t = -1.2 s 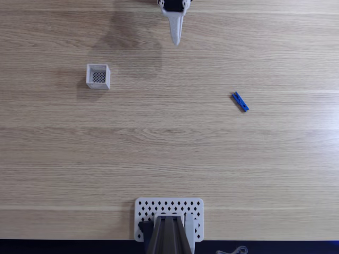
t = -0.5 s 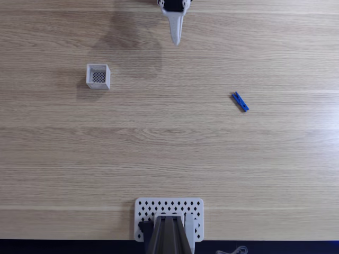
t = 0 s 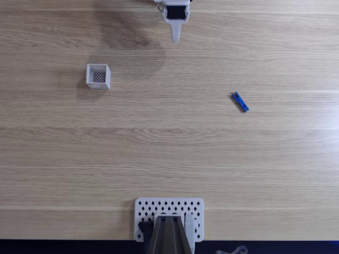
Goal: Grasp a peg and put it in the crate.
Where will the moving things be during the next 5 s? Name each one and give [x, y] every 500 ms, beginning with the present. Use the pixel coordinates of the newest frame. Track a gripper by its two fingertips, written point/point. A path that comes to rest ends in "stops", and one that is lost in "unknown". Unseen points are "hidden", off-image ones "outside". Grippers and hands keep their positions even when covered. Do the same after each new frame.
blue clothes peg: [240, 102] [240, 102] [240, 102] [240, 102] [240, 102] [240, 102] [239, 102] [220, 103] [154, 87] [87, 71] [85, 75]
gripper: [177, 41]/[177, 41] [174, 56]/[174, 56] [207, 57]/[207, 57] [224, 79]/[226, 78] [229, 89]/[239, 81] [231, 98]/[241, 90] [233, 101]/[239, 97] [223, 106]/[225, 105] [138, 91]/[141, 92] [92, 68]/[94, 70] [90, 71]/[93, 73]

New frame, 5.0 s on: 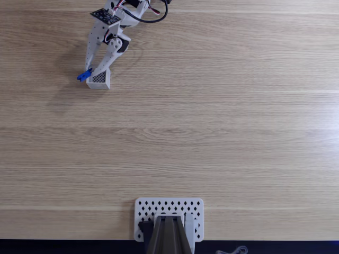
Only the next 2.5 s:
blue clothes peg: [85, 75] [93, 79] [99, 76] stops
gripper: [90, 71]/[93, 73] [90, 72]/[101, 80] [106, 78]/[107, 79] [169, 62]/[169, 62] [183, 45]/[183, 45] [182, 44]/[182, 44]

